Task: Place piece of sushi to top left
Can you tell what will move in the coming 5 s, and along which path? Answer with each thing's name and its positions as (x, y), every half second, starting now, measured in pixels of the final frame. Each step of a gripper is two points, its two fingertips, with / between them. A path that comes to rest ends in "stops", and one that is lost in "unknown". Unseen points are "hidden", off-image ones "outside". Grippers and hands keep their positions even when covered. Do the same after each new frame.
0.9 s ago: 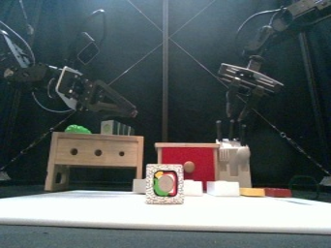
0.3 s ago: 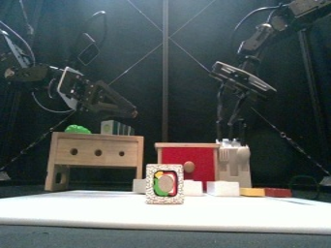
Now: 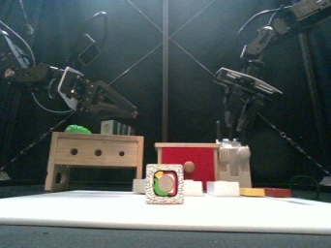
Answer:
left gripper: (134, 114)/(136, 113) (134, 114)/(136, 113) (135, 113)/(137, 111) (131, 130)/(135, 128) (127, 147)/(132, 145) (133, 145)/(138, 143) (147, 129)/(150, 127) (136, 113)/(139, 111) (133, 111)/(137, 109) (138, 134)/(145, 133) (136, 158)/(147, 156)
right gripper: (228, 127)/(238, 130) (236, 129)/(247, 133) (241, 126)/(251, 129) (241, 136)/(249, 139) (241, 147)/(247, 150) (244, 155)/(249, 158) (249, 162)/(254, 164) (242, 157)/(248, 160) (239, 156)/(244, 159) (239, 159)/(245, 161) (241, 163)/(247, 166)

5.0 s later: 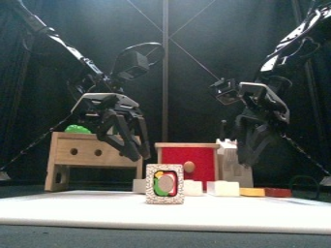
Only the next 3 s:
white sushi rice block: (147, 186) (147, 186) (147, 186) (142, 180) (138, 174) (117, 171) (94, 175)
left gripper: (136, 159)/(147, 157) (135, 173)/(152, 171) (135, 187)/(157, 184) (133, 182)/(151, 180) (131, 178)/(145, 175) (111, 174)/(123, 170) (88, 178)/(99, 173)
right gripper: (242, 164)/(247, 166) (243, 168)/(248, 171) (245, 172)/(250, 175) (245, 173)/(250, 175) (245, 173)/(250, 175) (245, 174)/(251, 176) (244, 176)/(250, 179)

